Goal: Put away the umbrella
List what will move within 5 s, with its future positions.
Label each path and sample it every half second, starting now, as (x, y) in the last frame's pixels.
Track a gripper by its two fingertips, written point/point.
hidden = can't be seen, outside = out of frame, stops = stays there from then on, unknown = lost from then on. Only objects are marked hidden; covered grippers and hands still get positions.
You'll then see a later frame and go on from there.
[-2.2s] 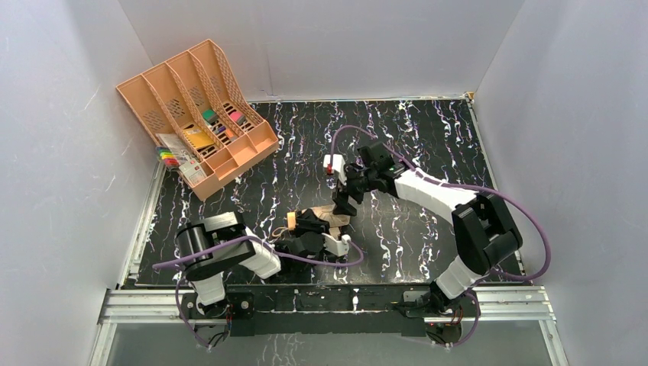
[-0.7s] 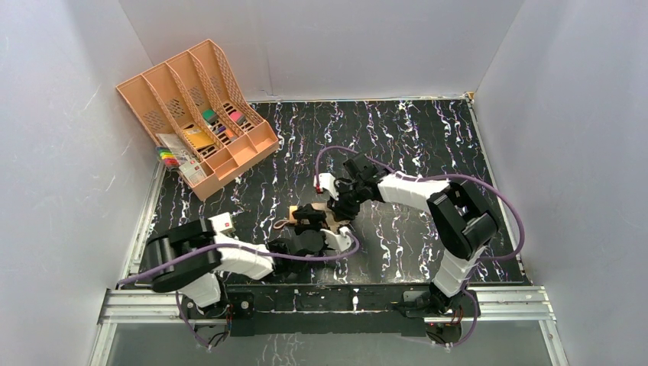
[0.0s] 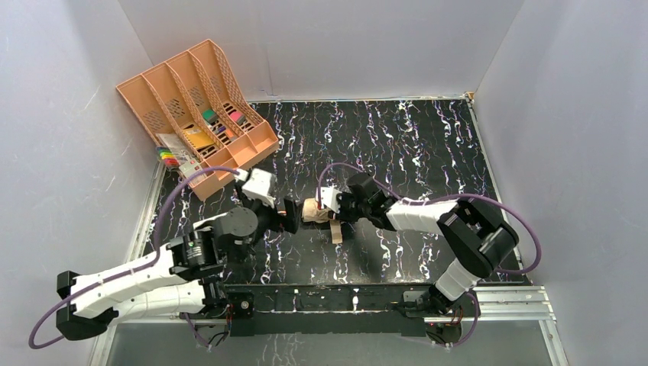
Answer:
beige folded umbrella: (324, 211) (321, 211) (321, 209) (317, 217) (313, 225) (314, 229) (315, 229) (319, 231) (321, 227) (322, 221) (321, 219)
robot's left gripper: (273, 190)/(303, 200) (271, 145)/(301, 150) (296, 164)/(318, 176) (298, 190)/(314, 206) (304, 205)/(316, 221) (307, 222)/(317, 236) (310, 227)/(316, 236) (314, 229)/(320, 237) (314, 228)/(321, 235) (315, 221)/(324, 226) (315, 221)/(325, 224)
robot's right gripper: (336, 214)/(338, 204) (337, 213)/(338, 203) (336, 212)/(337, 203) (328, 219)/(329, 211) (327, 225)/(326, 217) (328, 226)/(328, 217) (329, 225)/(329, 216) (340, 233)/(344, 215) (351, 218)/(366, 207) (358, 223)/(373, 229) (349, 215)/(359, 218)

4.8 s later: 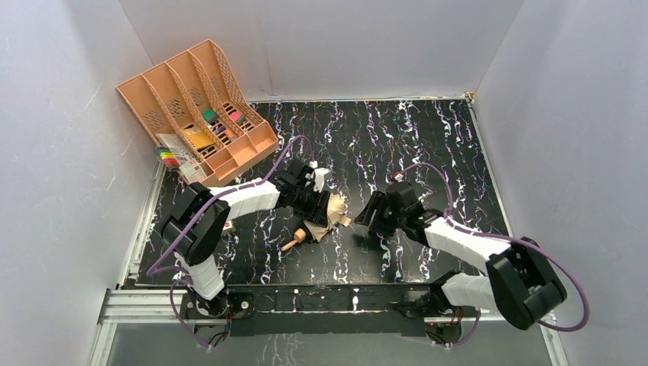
robot's right gripper: (355, 220)/(369, 226) (345, 211)/(355, 213) (342, 216)/(349, 217) (341, 219)/(347, 221) (351, 213)/(358, 216) (352, 225)/(361, 236) (345, 217)/(349, 231) (345, 213)/(345, 225) (346, 209)/(346, 218) (348, 204)/(348, 212) (346, 210)/(346, 217)

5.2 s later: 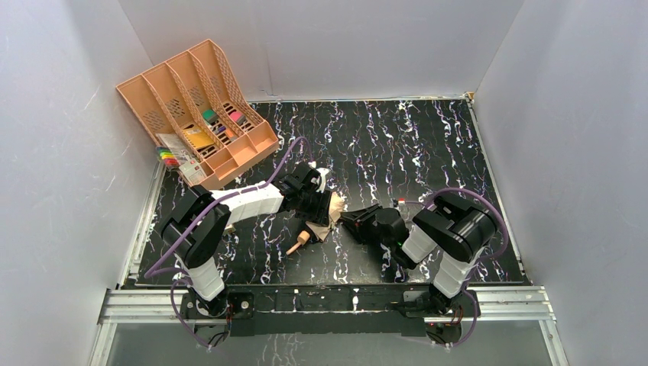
beige folded umbrella: (322, 218) (322, 218) (322, 218) (323, 218) (324, 218) (325, 217) (327, 216) (328, 215) (331, 221) (334, 230) (335, 236)
robot's left gripper: (314, 221)/(326, 224) (314, 221)/(326, 224) (314, 221)/(325, 224) (314, 220)/(326, 223) (317, 221)/(329, 223) (317, 222)/(329, 225) (319, 222)/(331, 227) (320, 220)/(331, 225) (327, 226)/(337, 233) (327, 232)/(336, 248) (305, 209)/(324, 226)
robot's right gripper: (342, 213)/(343, 217) (344, 211)/(345, 214) (345, 214)/(345, 214) (349, 223)/(349, 223) (349, 222)/(349, 222) (337, 211)/(337, 211) (332, 206)/(332, 206) (330, 198)/(332, 200) (345, 193)/(347, 196) (370, 194)/(378, 197) (377, 216)/(387, 219)

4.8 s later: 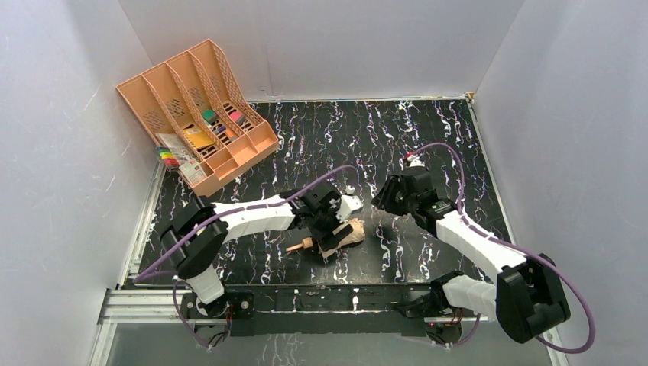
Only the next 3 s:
beige folded umbrella: (335, 236) (335, 236) (335, 236) (333, 232) (333, 221) (329, 204) (329, 204)
robot's left gripper: (324, 227)/(335, 246) (290, 216)/(311, 228) (282, 240)/(293, 242) (291, 238)/(300, 240) (290, 213)/(301, 216) (263, 195)/(282, 194) (239, 208)/(268, 203)
robot's right gripper: (373, 200)/(381, 203) (379, 221)/(389, 223) (374, 229)/(383, 230) (359, 232)/(367, 231) (361, 214)/(372, 215) (377, 195)/(394, 196) (395, 193)/(422, 192)

